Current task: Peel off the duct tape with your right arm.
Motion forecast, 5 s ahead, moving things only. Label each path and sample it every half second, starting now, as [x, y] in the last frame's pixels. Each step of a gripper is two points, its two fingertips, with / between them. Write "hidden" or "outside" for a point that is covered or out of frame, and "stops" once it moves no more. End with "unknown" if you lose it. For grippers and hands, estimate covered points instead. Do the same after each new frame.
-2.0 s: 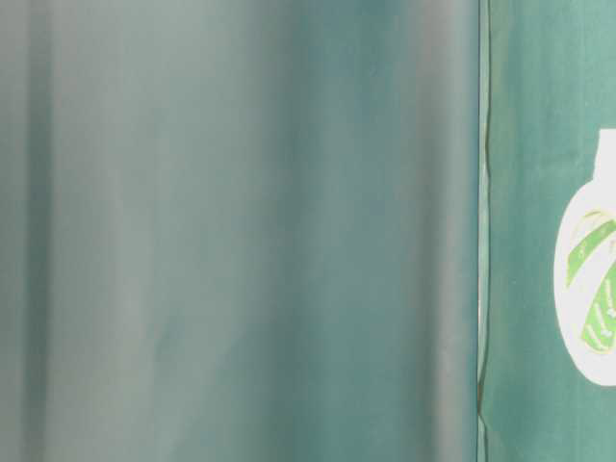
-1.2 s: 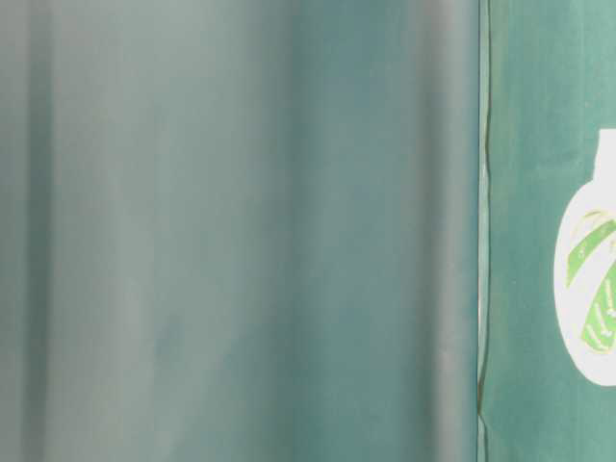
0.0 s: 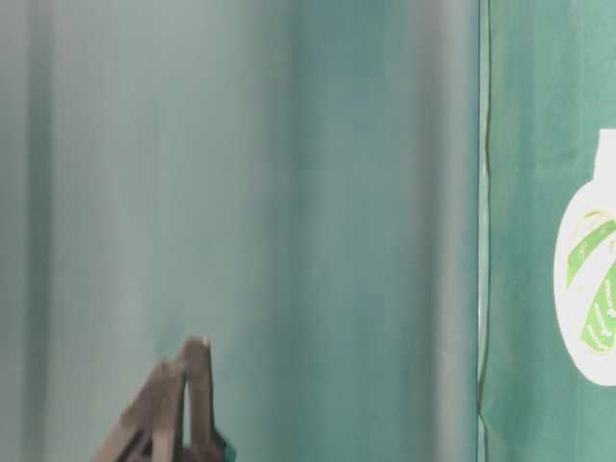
white duct tape roll: [597, 277] [597, 277] [597, 277] [597, 277] [597, 277] [597, 277] [597, 277] [601, 285] [553, 268] [422, 235] [401, 235]
left gripper: [206, 340]/[192, 338] [272, 268]/[259, 262] [392, 320]/[366, 287] [491, 316]/[449, 288] [605, 305]/[542, 281] [614, 316]/[614, 281] [614, 325]/[614, 287] [614, 310]/[614, 291] [614, 283]/[590, 271] [481, 237]/[453, 231] [456, 234]/[430, 227]

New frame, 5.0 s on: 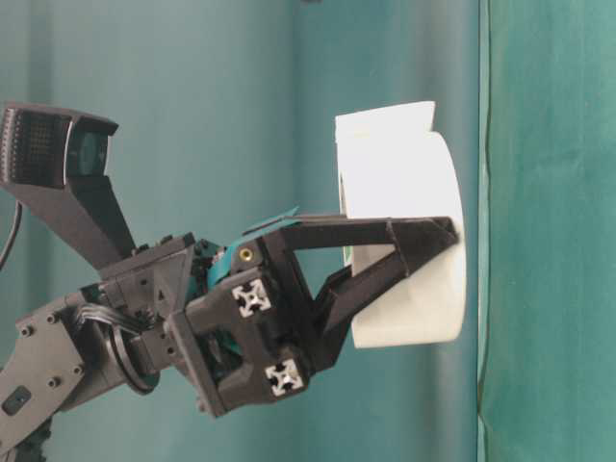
white duct tape roll: [400, 235] [400, 235] [400, 235] [403, 237] [410, 242] [418, 248] [420, 252] [416, 251] [415, 249] [413, 244] [405, 228]
left gripper: [456, 234]/[430, 227] [456, 234]/[430, 227] [456, 234]/[430, 227] [460, 236]/[434, 229] [468, 244]/[441, 235] [478, 255]/[451, 243] [480, 258]/[453, 245] [477, 254]/[450, 242] [475, 252]/[449, 241] [479, 255]/[448, 239] [487, 265]/[444, 235]
right gripper: outside [375, 91]/[348, 118] [387, 123]/[350, 132] [392, 130]/[355, 134] [399, 133]/[360, 135] [415, 141]/[367, 137] [418, 147]/[389, 140] [411, 147]/[397, 140] [408, 145]/[396, 139] [404, 143]/[392, 137] [390, 136]/[379, 130]

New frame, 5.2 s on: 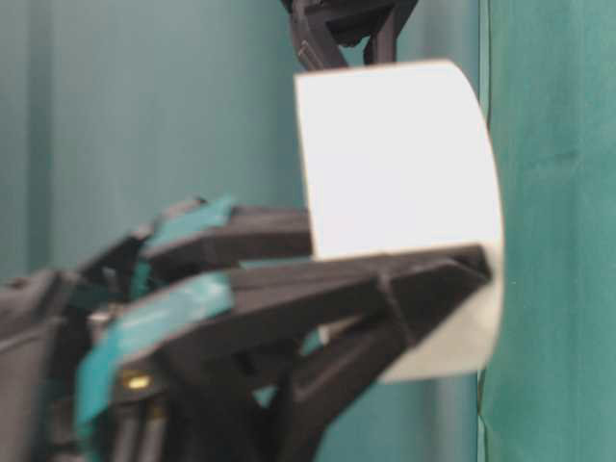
white duct tape roll: [402, 221] [279, 96] [257, 70] [236, 44] [217, 34] [199, 28] [189, 39] [192, 80] [168, 162] [161, 189] [134, 265]
left gripper: [490, 269]/[443, 234] [421, 197]/[351, 166] [393, 163]/[321, 134] [365, 129]/[290, 103] [331, 108]/[259, 90] [296, 92]/[227, 82] [267, 104]/[196, 88] [249, 166]/[165, 119] [187, 347]/[97, 271] [208, 297]/[137, 265] [140, 306]/[108, 290]
right gripper: [385, 133]/[374, 128] [412, 154]/[401, 149] [426, 164]/[416, 159] [441, 174]/[430, 169] [452, 175]/[441, 171] [462, 175]/[452, 170] [472, 172]/[460, 168] [480, 167]/[466, 166] [470, 146]/[444, 147] [458, 118]/[427, 122] [463, 102]/[431, 110]

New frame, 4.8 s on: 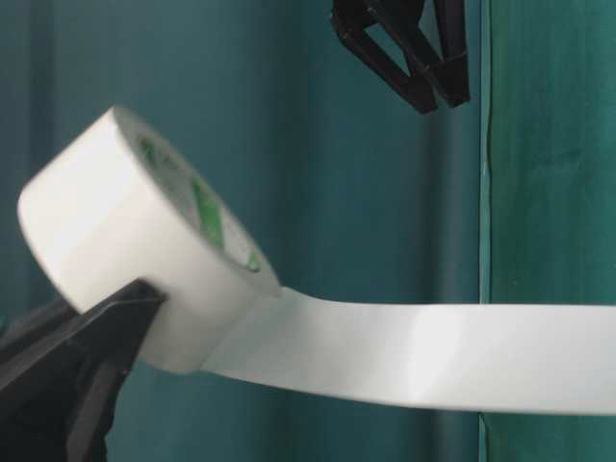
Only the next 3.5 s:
white duct tape roll: [149, 241] [108, 308] [152, 295] [211, 249] [269, 193] [344, 143] [390, 106] [442, 67]
left gripper: [164, 292]/[125, 274] [98, 331]/[79, 318] [151, 310]/[134, 302] [221, 257]/[204, 251] [282, 195]/[263, 189] [366, 141]/[343, 138] [418, 93]/[391, 95] [476, 43]/[445, 50]
right gripper: [460, 104]/[428, 112] [467, 98]/[435, 107] [476, 91]/[444, 100] [484, 83]/[451, 95] [475, 54]/[444, 72] [434, 3]/[411, 28] outside outside

